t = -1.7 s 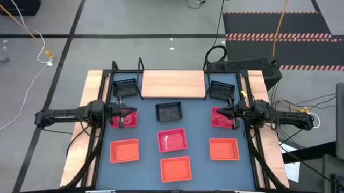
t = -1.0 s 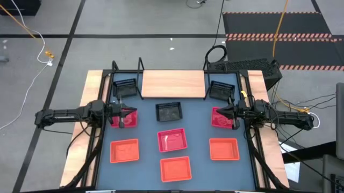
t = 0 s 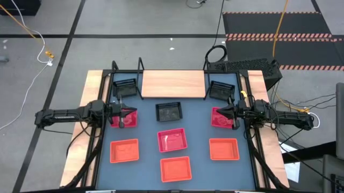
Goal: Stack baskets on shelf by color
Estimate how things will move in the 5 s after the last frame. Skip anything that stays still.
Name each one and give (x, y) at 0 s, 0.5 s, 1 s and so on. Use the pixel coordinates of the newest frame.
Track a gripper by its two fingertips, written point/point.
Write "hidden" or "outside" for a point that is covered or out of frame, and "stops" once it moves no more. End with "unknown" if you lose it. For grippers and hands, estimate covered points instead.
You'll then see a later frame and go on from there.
robot's left gripper: (137, 109)/(137, 110) (137, 109)/(137, 110) (137, 109)/(137, 110) (137, 109)/(137, 110) (137, 109)/(137, 110) (137, 109)/(137, 110) (136, 107)/(137, 107) (137, 108)/(137, 109) (133, 103)/(133, 104) (136, 102)/(136, 104) (135, 101)/(136, 106)
robot's right gripper: (217, 111)/(217, 111) (217, 111)/(217, 111) (217, 111)/(217, 111) (217, 111)/(217, 111) (217, 111)/(217, 111) (220, 107)/(220, 107) (220, 111)/(220, 111) (217, 113)/(217, 113) (219, 103)/(219, 103) (224, 112)/(223, 108) (225, 121)/(221, 116)

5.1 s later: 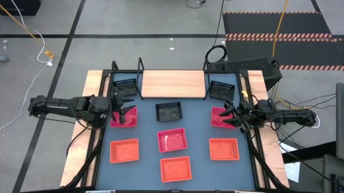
black plastic basket: (125, 88) (125, 88) (125, 88) (125, 88) (125, 88) (123, 88) (123, 89) (120, 88) (116, 86) (117, 78) (134, 66)
robot's left gripper: (135, 100)/(136, 105) (123, 81)/(128, 84) (118, 84)/(122, 85) (113, 83)/(117, 83) (109, 85)/(114, 85) (110, 86)/(111, 86) (109, 89)/(114, 90) (112, 89)/(112, 89) (105, 78)/(106, 78) (105, 70)/(105, 70) (122, 48)/(123, 48)
robot's right gripper: (222, 121)/(219, 116) (215, 116)/(214, 112) (211, 114)/(211, 109) (209, 116)/(209, 112) stops

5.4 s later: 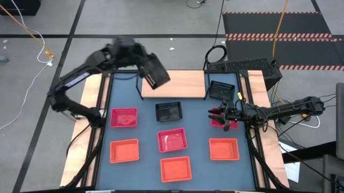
black plastic basket: (155, 71) (159, 83) (154, 85) (152, 82) (151, 83) stops
robot's left gripper: (151, 57)/(151, 57) (164, 69)/(164, 70) (159, 74)/(159, 74) (157, 71)/(157, 72) (156, 64)/(156, 68) (163, 70)/(164, 75) (163, 86)/(164, 90) (161, 96)/(162, 100) (159, 100)/(160, 104) (158, 100)/(159, 104) (154, 96)/(155, 100)

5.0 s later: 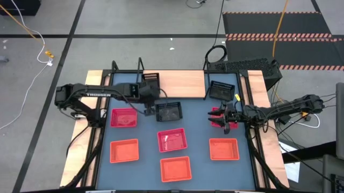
pink plastic basket: (124, 117) (124, 117) (124, 117) (124, 117) (124, 117) (124, 117) (124, 115) (125, 112) (122, 100) (144, 83) (170, 73)
robot's left gripper: (154, 96)/(155, 100) (155, 94)/(156, 97) (154, 90)/(155, 94) (153, 86)/(154, 90) (142, 107)/(145, 110) (135, 113)/(139, 115) (136, 112)/(139, 114) (138, 114)/(139, 115) (128, 103)/(128, 104) (153, 90)/(153, 91) (178, 84)/(178, 84)

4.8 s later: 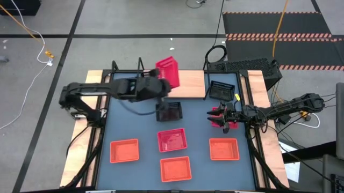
pink plastic basket: (168, 73) (172, 74) (171, 78) (171, 82) stops
robot's left gripper: (173, 86)/(173, 86) (177, 84)/(177, 84) (177, 88)/(177, 88) (177, 90)/(177, 91) (177, 90)/(177, 91) (175, 89)/(176, 93) (168, 96)/(170, 101) (151, 140)/(154, 142) (136, 146)/(141, 148) (135, 146)/(141, 148) (142, 150)/(143, 151)

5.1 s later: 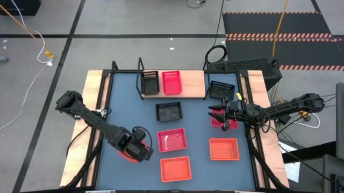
orange plastic basket: (132, 148) (149, 120) (176, 83) (191, 71) (194, 75) (195, 78) (193, 80) (193, 83) stops
robot's left gripper: (142, 150)/(143, 151) (152, 130)/(152, 130) (179, 87)/(180, 87) (192, 83)/(192, 84) (196, 84)/(196, 84) (197, 89)/(197, 89) (196, 90)/(196, 91) (196, 89)/(197, 91) (198, 88)/(199, 90) (193, 89)/(194, 91) (174, 112)/(174, 115)
robot's right gripper: (209, 113)/(209, 108) (208, 115)/(208, 110) (208, 115)/(208, 110) (219, 105)/(218, 99) (221, 95)/(221, 91) (220, 98)/(220, 94) (221, 99)/(220, 95) (222, 99)/(222, 95) (222, 99)/(221, 95) (222, 103)/(221, 99) (223, 108)/(221, 103)

